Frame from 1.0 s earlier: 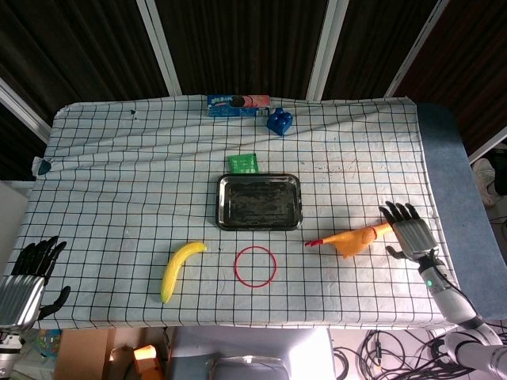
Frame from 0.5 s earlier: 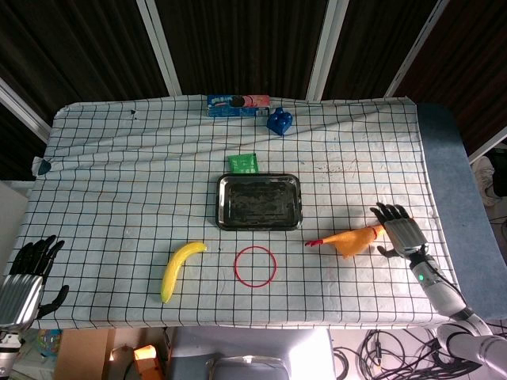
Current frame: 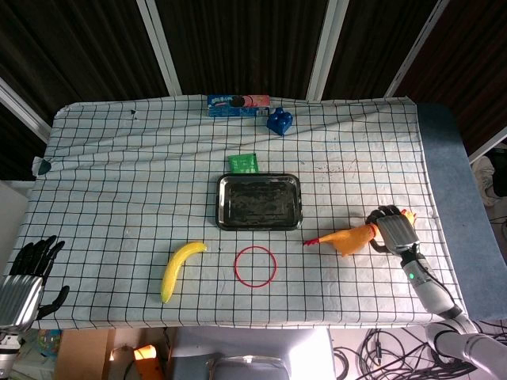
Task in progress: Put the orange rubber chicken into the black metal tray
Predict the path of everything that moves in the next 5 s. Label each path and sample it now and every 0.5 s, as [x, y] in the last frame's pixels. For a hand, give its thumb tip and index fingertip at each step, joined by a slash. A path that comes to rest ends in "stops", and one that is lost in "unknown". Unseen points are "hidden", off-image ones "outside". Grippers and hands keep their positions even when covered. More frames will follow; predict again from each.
orange rubber chicken: [360, 235] [347, 237] [307, 236] [270, 225] [239, 217] [214, 218] [206, 220] [206, 221] [208, 222] [212, 222] [215, 220]
left robot hand: [67, 287]/[64, 241] [68, 287]/[66, 242] [108, 291]/[107, 242] [141, 281]/[135, 227] [159, 261]/[148, 205] [174, 253]/[163, 198] [181, 246]/[167, 193] [186, 245]/[183, 212] [188, 246]/[183, 214] [181, 251]/[173, 196] [183, 249]/[173, 194]
right robot hand: [371, 240]/[367, 221] [356, 241]/[351, 228] [319, 239]/[314, 223] [283, 228]/[277, 209] [251, 222]/[247, 202] [223, 226]/[220, 206] [217, 226]/[212, 207] [218, 227]/[212, 207] [220, 228]/[213, 207] [224, 226]/[218, 206] [227, 225]/[220, 205]

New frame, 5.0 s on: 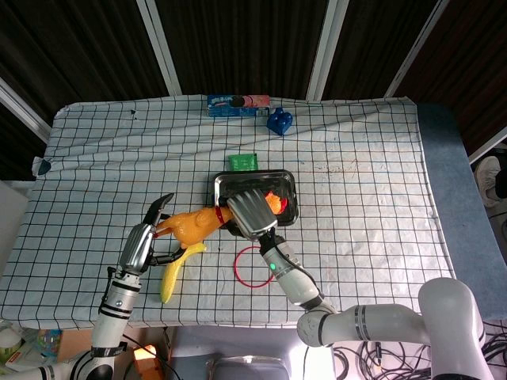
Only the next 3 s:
orange rubber chicken: [215, 220] [219, 221] [221, 221] [251, 203] [268, 193] [266, 194] [268, 190]
left robot hand: [183, 249]/[173, 194] [189, 251]/[185, 215] [185, 245]/[184, 211] [153, 245]/[140, 196] [117, 243]/[101, 195] [112, 245]/[96, 196] [112, 246]/[96, 197]
right robot hand: [227, 225]/[220, 205] [230, 226]/[222, 205] [234, 225]/[226, 204] [263, 210]/[258, 188] [281, 202]/[278, 182] [276, 206]/[274, 180] [273, 205]/[272, 169]

